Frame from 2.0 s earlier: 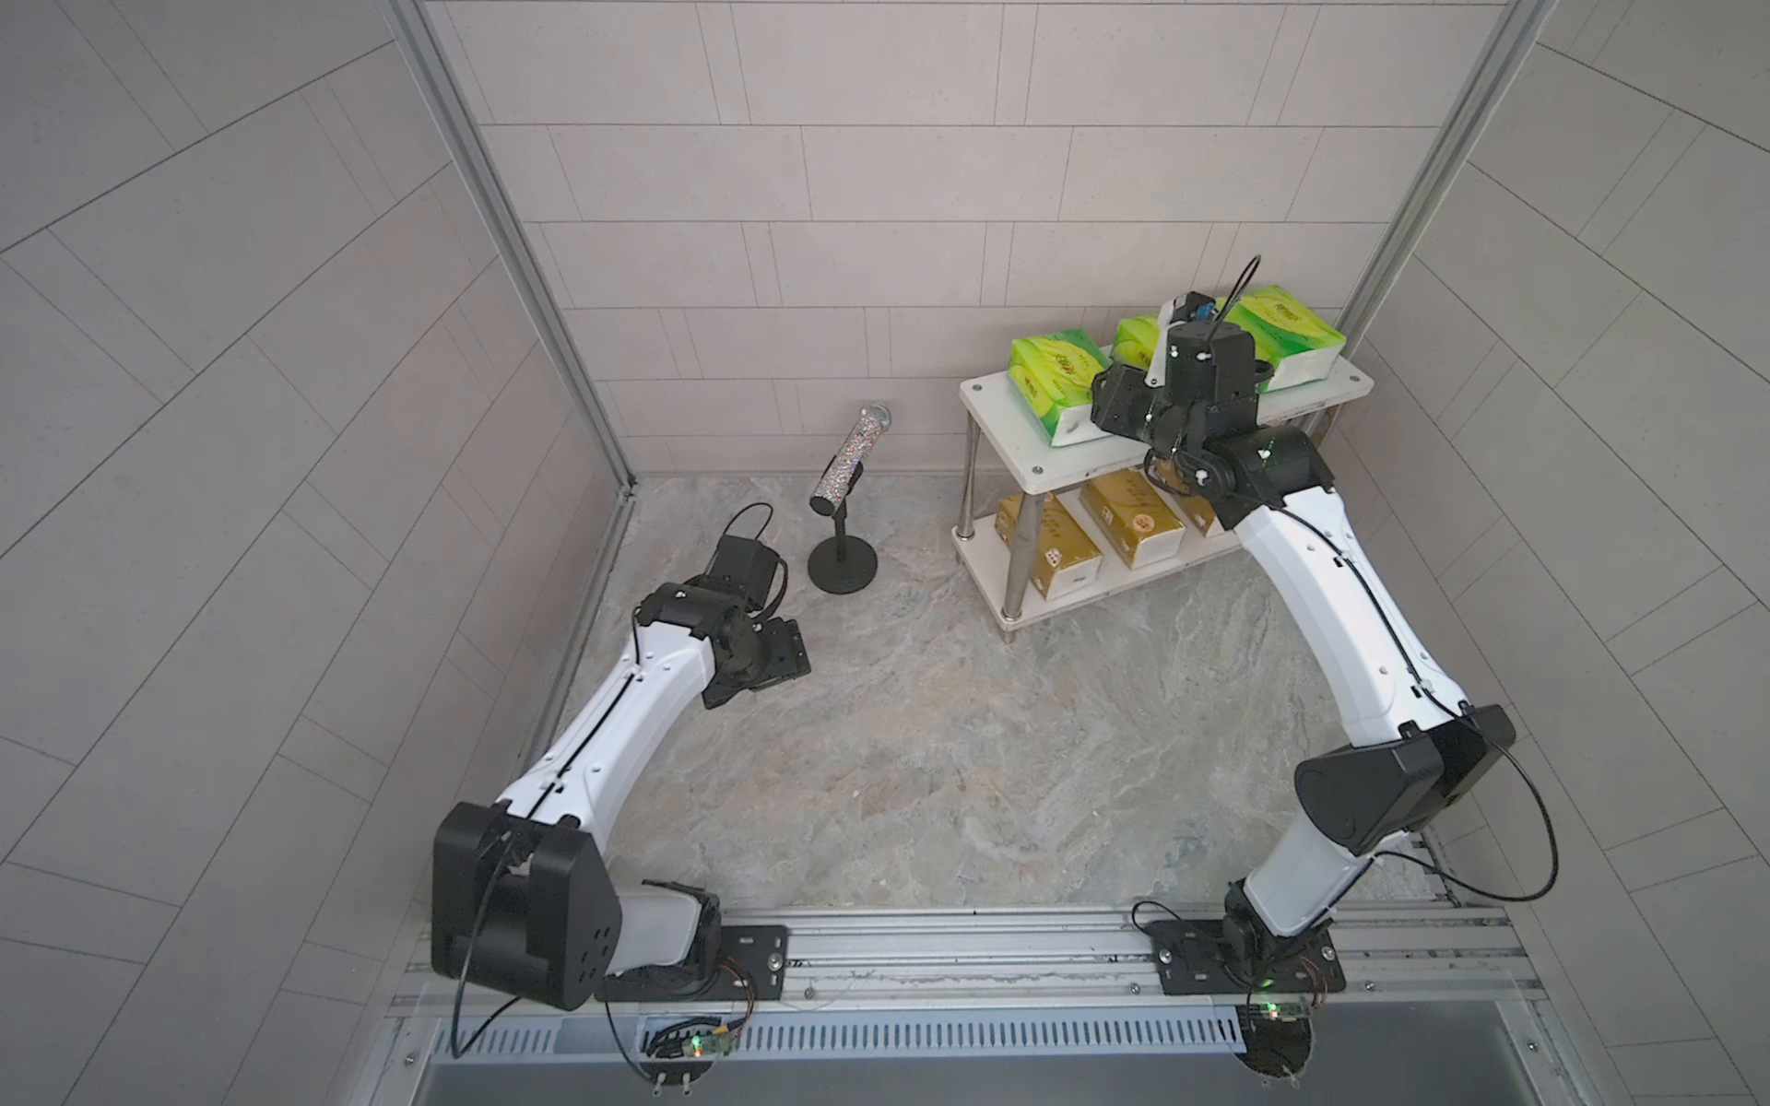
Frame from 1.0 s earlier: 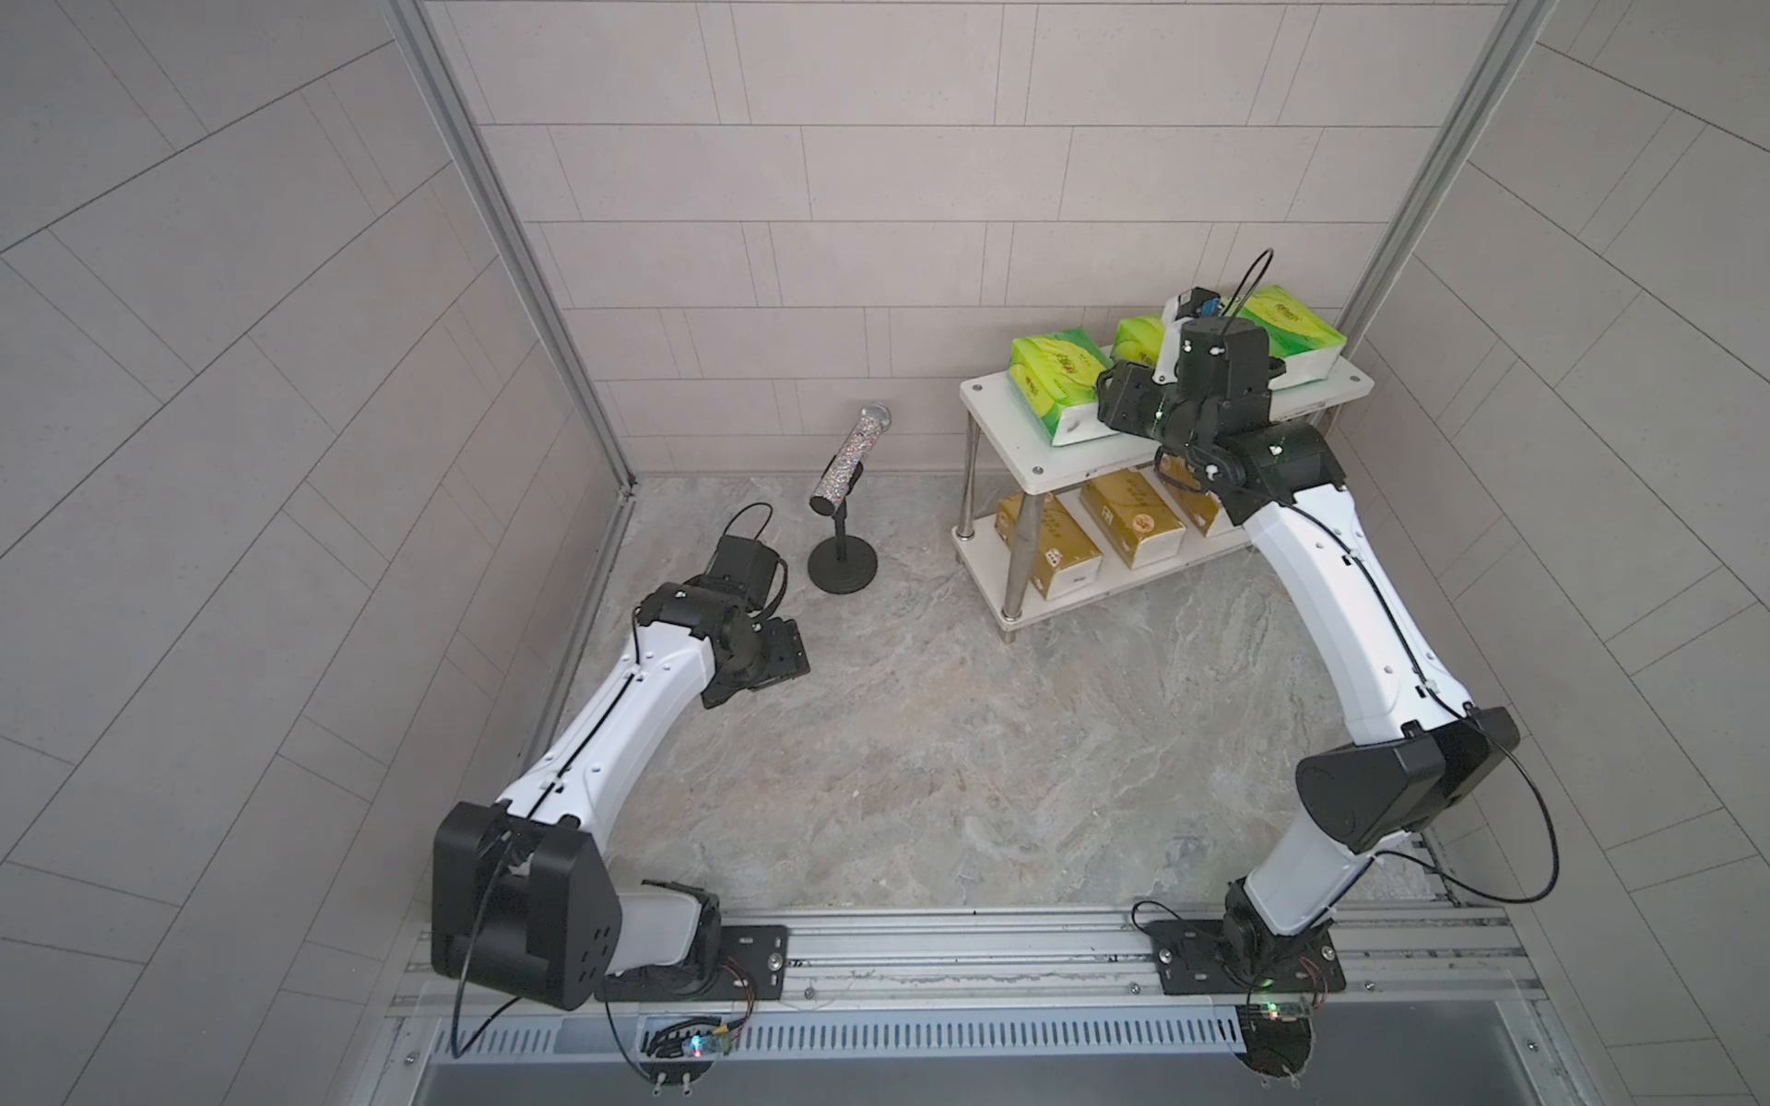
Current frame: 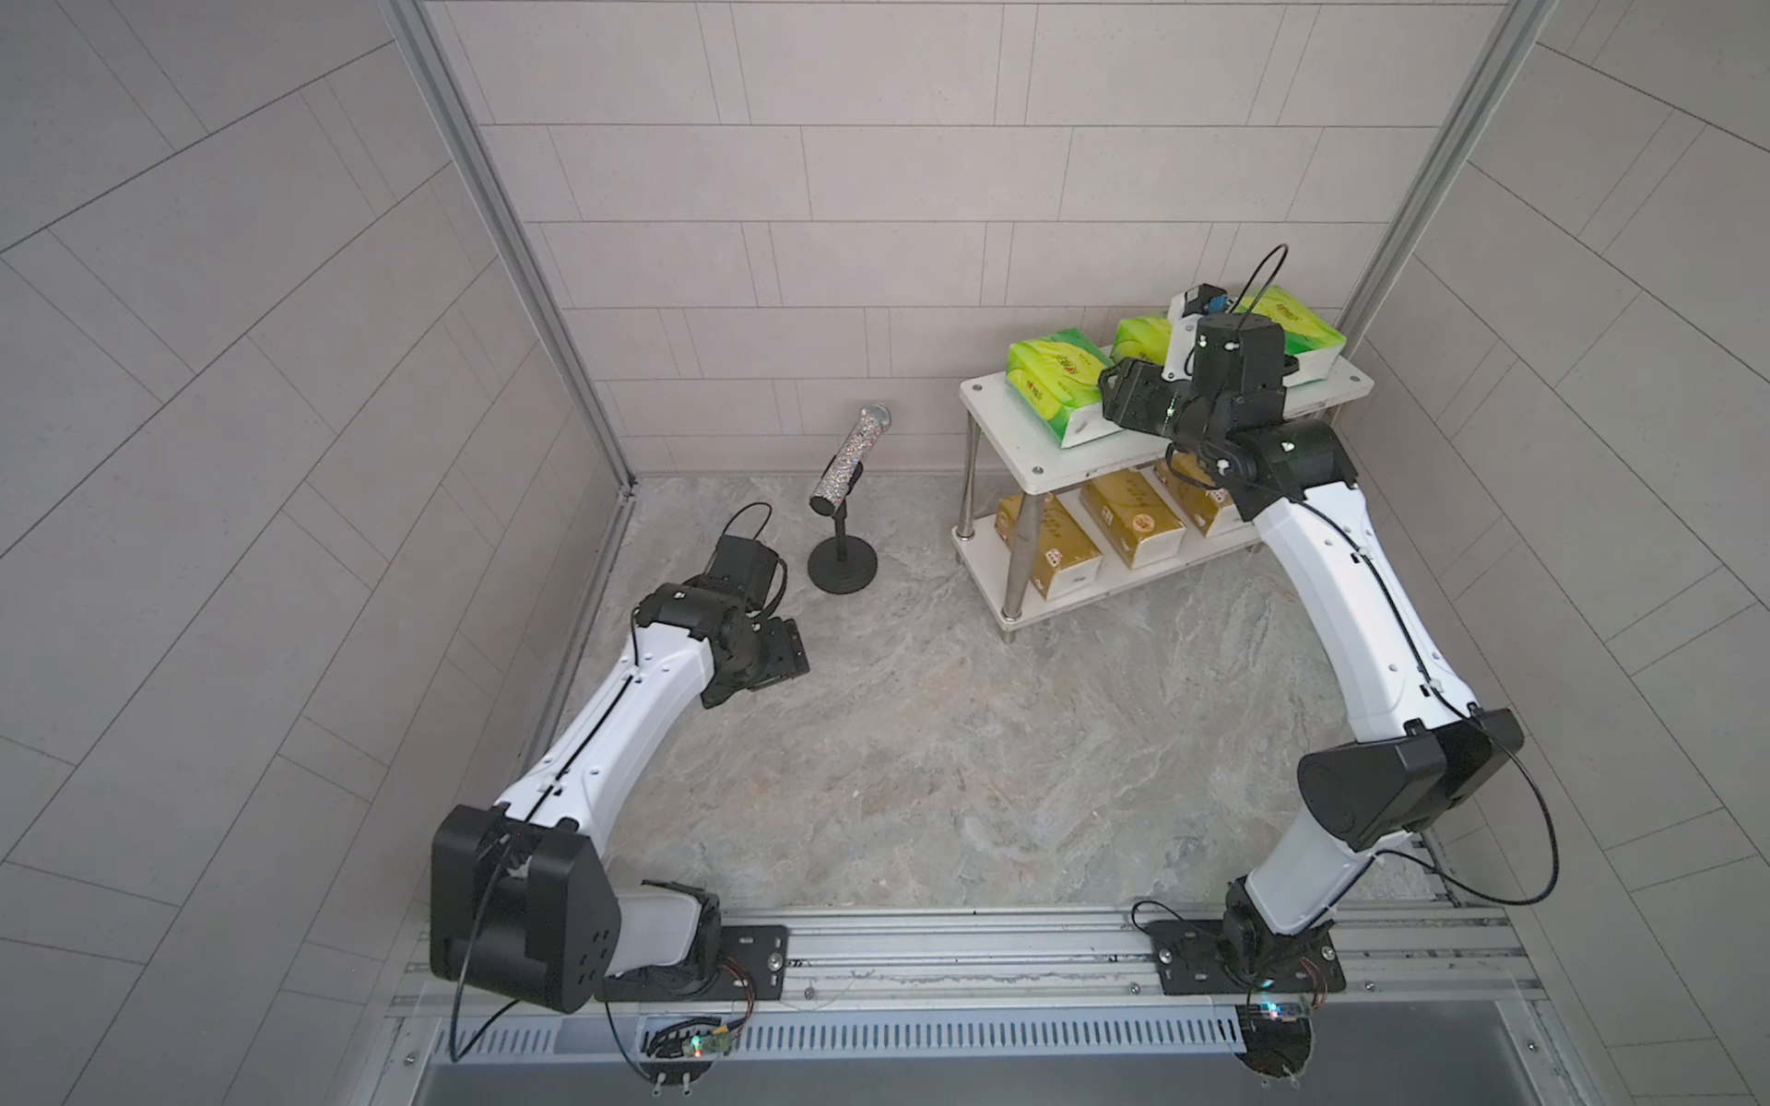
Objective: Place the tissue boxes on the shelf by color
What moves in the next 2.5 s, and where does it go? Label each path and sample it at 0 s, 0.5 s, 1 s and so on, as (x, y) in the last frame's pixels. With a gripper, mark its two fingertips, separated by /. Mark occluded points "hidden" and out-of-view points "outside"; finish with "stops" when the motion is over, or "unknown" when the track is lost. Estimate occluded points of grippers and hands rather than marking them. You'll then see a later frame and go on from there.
left gripper: (807, 666)/(794, 628) (805, 666)/(791, 628) (788, 647)/(735, 629) (770, 627)/(678, 630) stops
right gripper: (1106, 409)/(1101, 376) (1120, 373)/(1112, 337) (1136, 483)/(1169, 457) (1152, 592)/(1227, 577) (1154, 638)/(1248, 638) (1147, 625)/(1241, 634)

